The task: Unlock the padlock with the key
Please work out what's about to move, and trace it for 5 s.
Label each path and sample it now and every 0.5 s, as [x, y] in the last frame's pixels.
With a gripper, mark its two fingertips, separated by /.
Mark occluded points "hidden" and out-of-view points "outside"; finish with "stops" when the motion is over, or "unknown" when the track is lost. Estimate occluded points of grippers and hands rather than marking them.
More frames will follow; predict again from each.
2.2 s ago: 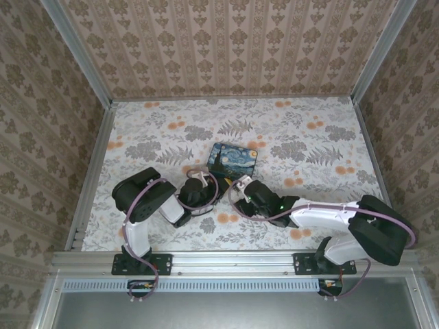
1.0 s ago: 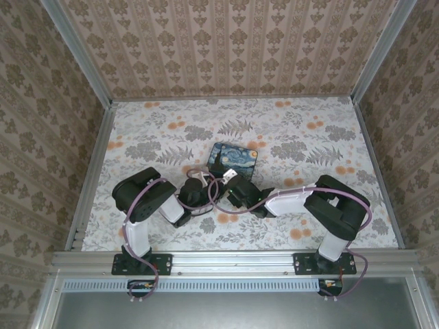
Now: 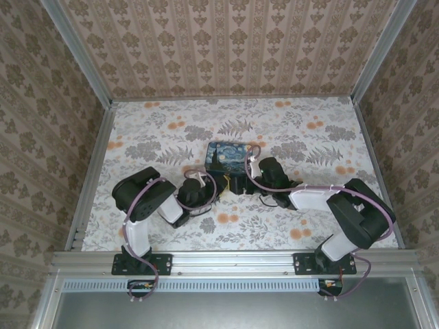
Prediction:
blue Starry Night tin box: [228, 162] [228, 160] [227, 155] [227, 155] [227, 155] [228, 155] [230, 155] [231, 155] [233, 155] [235, 154] [235, 152]
small blue padlock: [227, 184] [230, 184] [234, 175] [233, 175] [233, 174] [233, 174] [235, 174] [237, 174] [238, 173] [239, 171] [241, 169]
small silver keys: hidden [237, 190] [237, 185] [237, 185] [234, 184] [233, 183] [233, 182] [234, 181] [234, 180] stops
robot's left gripper: [226, 186]/[229, 181] [218, 185]/[223, 178] [192, 160]/[206, 151] [192, 162]/[208, 154] [193, 162]/[209, 154] [193, 161]/[210, 153] [195, 156]/[216, 155] [196, 159]/[218, 163] [199, 156]/[220, 161] stops
robot's right gripper: [229, 183]/[240, 180] [229, 175]/[239, 176] [231, 163]/[240, 165] [234, 174]/[242, 175] [232, 175]/[236, 175] [234, 175]/[234, 175] [235, 175]/[236, 175] [238, 175]/[238, 175] [241, 174]/[241, 174] [242, 172]/[242, 172] [244, 170]/[244, 170]

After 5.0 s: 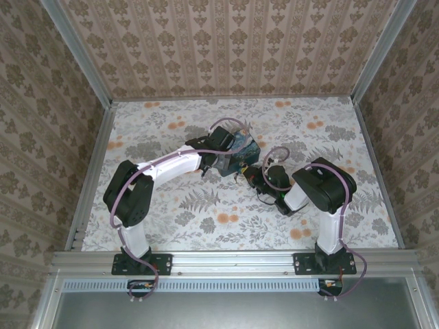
small blue padlock: [241, 169] [244, 167] [248, 165] [252, 163] [256, 160] [250, 170] [245, 180] [229, 201] stops
small silver keys: [236, 178] [238, 175] [242, 173] [245, 170] [249, 167] [245, 177] [241, 186] [225, 210] stops
robot's left gripper: [201, 155]/[222, 160] [204, 154]/[224, 159] [206, 153]/[226, 158] [207, 153]/[227, 157] [207, 152]/[227, 157] [206, 152]/[227, 157] [203, 150]/[227, 156] [193, 149]/[218, 154] [191, 153]/[216, 157] [157, 146]/[184, 144] [128, 144]/[156, 140]
robot's right gripper: [244, 170]/[244, 170] [247, 167]/[247, 168] [249, 165]/[249, 165] [254, 161]/[255, 161] [259, 160]/[259, 160] [262, 159]/[262, 159] [246, 181]/[246, 182] [226, 207]/[226, 207] [233, 195]/[240, 200] [278, 158]/[291, 168] [305, 137]/[326, 147]

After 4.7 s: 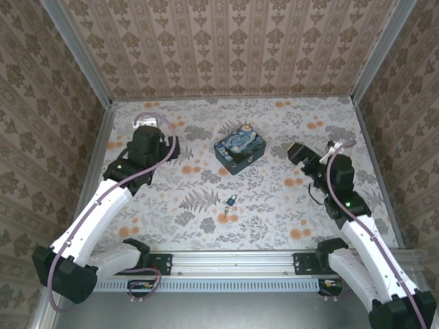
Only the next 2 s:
robot's left gripper: [143, 143]/[171, 140] [123, 146]/[151, 141] [122, 161]/[147, 157] [125, 162]/[149, 159] [131, 156]/[155, 155]
robot's right gripper: [293, 146]/[309, 157] [308, 133]/[332, 141] [301, 147]/[326, 151] [297, 156]/[321, 158] [293, 151]/[317, 151]

